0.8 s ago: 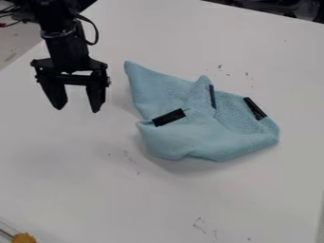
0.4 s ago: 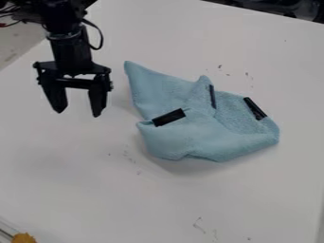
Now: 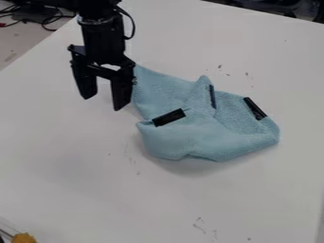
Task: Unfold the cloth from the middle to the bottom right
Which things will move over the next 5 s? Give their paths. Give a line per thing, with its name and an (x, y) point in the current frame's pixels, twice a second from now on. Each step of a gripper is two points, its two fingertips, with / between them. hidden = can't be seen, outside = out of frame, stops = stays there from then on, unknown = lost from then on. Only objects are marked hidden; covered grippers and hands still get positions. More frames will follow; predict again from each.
light blue cloth: (199, 116) (199, 116) (199, 116) (199, 116) (198, 116) (199, 116) (198, 117) (197, 121) (195, 126) (194, 134) (194, 144)
black robot gripper: (88, 98)/(118, 110) (110, 101)/(136, 114) (131, 103)/(154, 119) (153, 106)/(171, 124) (162, 121)/(174, 131) (166, 113)/(173, 119) (170, 118)/(174, 122) (173, 142)/(177, 147) (177, 166)/(181, 171) (174, 187)/(177, 193) (169, 205)/(171, 211)

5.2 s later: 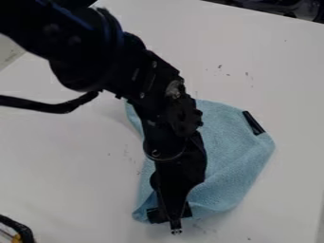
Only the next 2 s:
black robot gripper: (169, 212)/(171, 219) (165, 198)/(169, 214) (166, 148)/(182, 183) (178, 113)/(206, 138) (191, 78)/(230, 94)

